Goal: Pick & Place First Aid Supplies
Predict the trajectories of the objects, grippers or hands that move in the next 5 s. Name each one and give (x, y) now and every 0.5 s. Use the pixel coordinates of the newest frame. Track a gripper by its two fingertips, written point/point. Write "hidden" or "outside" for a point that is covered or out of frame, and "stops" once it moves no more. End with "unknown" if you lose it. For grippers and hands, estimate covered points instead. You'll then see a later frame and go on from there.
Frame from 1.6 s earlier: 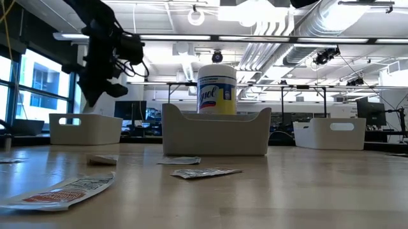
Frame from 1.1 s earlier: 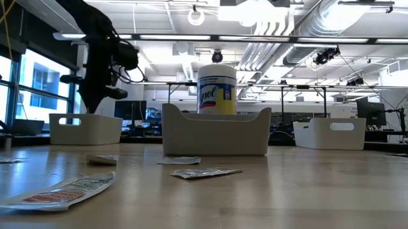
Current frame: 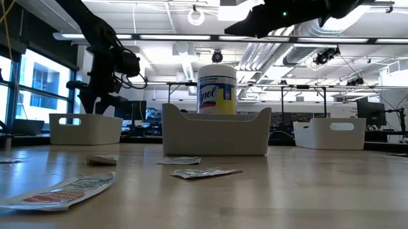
white and red ointment packet: (103, 160) (103, 160) (103, 160) (103, 160) (109, 157) (116, 154) (134, 130) (171, 73) (218, 50) (272, 49) (318, 68)
robot's left gripper: (90, 117)/(96, 119) (117, 91)/(124, 92) (133, 70)/(138, 67) (106, 105)/(97, 103) (104, 155)/(96, 161) (110, 165)/(109, 166) (137, 109)/(137, 109) (171, 21)/(171, 21) (198, 40)/(198, 40) (156, 38)/(151, 28) (151, 40)/(152, 38)
robot's right gripper: (225, 31)/(228, 31) (225, 32)/(228, 34) (231, 26)/(232, 35) (285, 10)/(273, 27) outside/(289, 17) outside/(326, 19) outside/(258, 19) (211, 47)/(205, 45) (192, 76)/(192, 75) (241, 51)/(241, 51) (311, 72)/(311, 72)

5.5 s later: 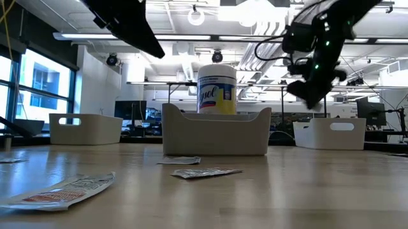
white and red ointment packet: (312, 104) (331, 116) hidden hidden hidden hidden hidden hidden hidden hidden hidden
robot's left gripper: (158, 53)/(163, 55) (165, 57)/(171, 60) (169, 68)/(176, 71) (174, 64)/(183, 66) (181, 63)/(189, 63) (170, 72)/(176, 75) (149, 79)/(152, 86) (123, 102)/(123, 111) (116, 94)/(117, 99) (120, 94)/(119, 99) (121, 93)/(119, 99)
robot's right gripper: (310, 108)/(310, 108) (327, 117)/(327, 117) (320, 119)/(323, 117) (315, 113)/(320, 111) (310, 113)/(315, 111) (313, 111)/(317, 109) (362, 125)/(367, 122) (382, 140)/(387, 137) (392, 146)/(398, 143) (396, 152)/(402, 149) (394, 150)/(400, 147)

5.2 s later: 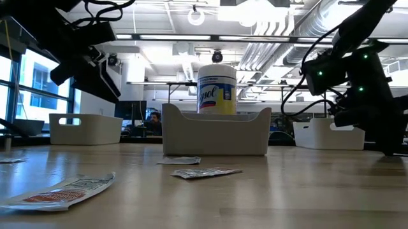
square white wipe packet: (402, 155) (399, 154) (387, 152) (377, 155) (376, 155) (375, 156) (374, 156) (375, 155) (367, 149) (316, 89) (259, 39)
robot's left gripper: (120, 94)/(118, 100) (121, 94)/(119, 99) (129, 84)/(129, 89) (141, 75)/(139, 77) (141, 76)/(139, 78) (141, 76)/(139, 78) (141, 76)/(139, 78) (141, 76)/(139, 78) (141, 76)/(139, 78) (150, 61)/(148, 61) (169, 41)/(155, 37)
robot's right gripper: (397, 155)/(403, 152) (397, 157)/(399, 157) (371, 146)/(371, 146) (362, 140)/(363, 140) (382, 156)/(385, 154) (376, 152)/(378, 151) (372, 152)/(370, 150) (383, 161)/(381, 159) (379, 159)/(379, 159) (331, 100)/(331, 100) outside

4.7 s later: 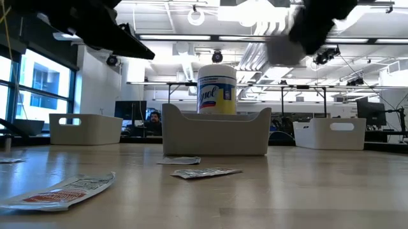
square white wipe packet: (286, 50) (241, 32) (197, 13) (172, 7) (160, 25) (126, 55) (105, 85) (97, 111) (99, 119) hidden hidden
robot's left gripper: (152, 56)/(145, 52) (178, 28)/(163, 25) (183, 2)/outside outside (171, 12)/(170, 11) (125, 58)/(125, 58) (98, 91)/(98, 91) (95, 115)/(95, 115) (92, 123)/(92, 123) (92, 124)/(97, 126) (112, 99)/(113, 99)
robot's right gripper: (295, 45)/(295, 45) outside outside outside outside/(189, 7) (218, 12)/(214, 19) (210, 26)/(210, 31) (208, 30)/(209, 35) (210, 31)/(209, 36) stops

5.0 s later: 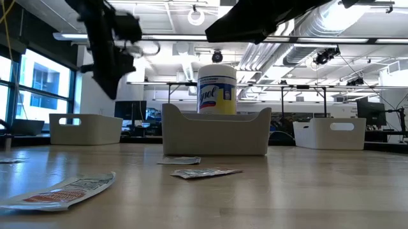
robot's left gripper: (112, 99)/(113, 99) (81, 92)/(81, 92) outside outside outside outside outside outside outside outside (2, 141)/(2, 141)
robot's right gripper: (209, 33)/(210, 38) (208, 33)/(209, 38) (204, 38)/(205, 42) (201, 42)/(201, 46) (201, 41)/(201, 46) (201, 41)/(201, 46) (201, 41)/(201, 46) (200, 41)/(200, 45) (201, 42)/(201, 46) (201, 42)/(201, 46) (191, 45)/(190, 50)

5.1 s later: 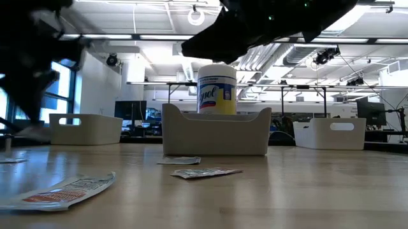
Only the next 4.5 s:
narrow white ointment packet: (34, 134) (98, 85) (161, 37) (168, 36) (175, 36) (233, 49) (294, 70) (312, 101) hidden hidden
robot's left gripper: (32, 127)/(31, 127) (122, 66)/(122, 66) (150, 37)/(150, 37) (156, 36)/(156, 36) (156, 32)/(156, 32) (138, 7)/(135, 6) (136, 6)/(129, 2) (134, 4)/outside stops
robot's right gripper: (185, 46)/(185, 51) (179, 31)/(181, 37) (172, 32)/(176, 35) (174, 32)/(177, 34) (179, 38)/(180, 38) (241, 34)/(241, 34) (296, 71)/(296, 71) (316, 103)/(316, 103) (327, 127)/(329, 126) (320, 100)/(324, 97)

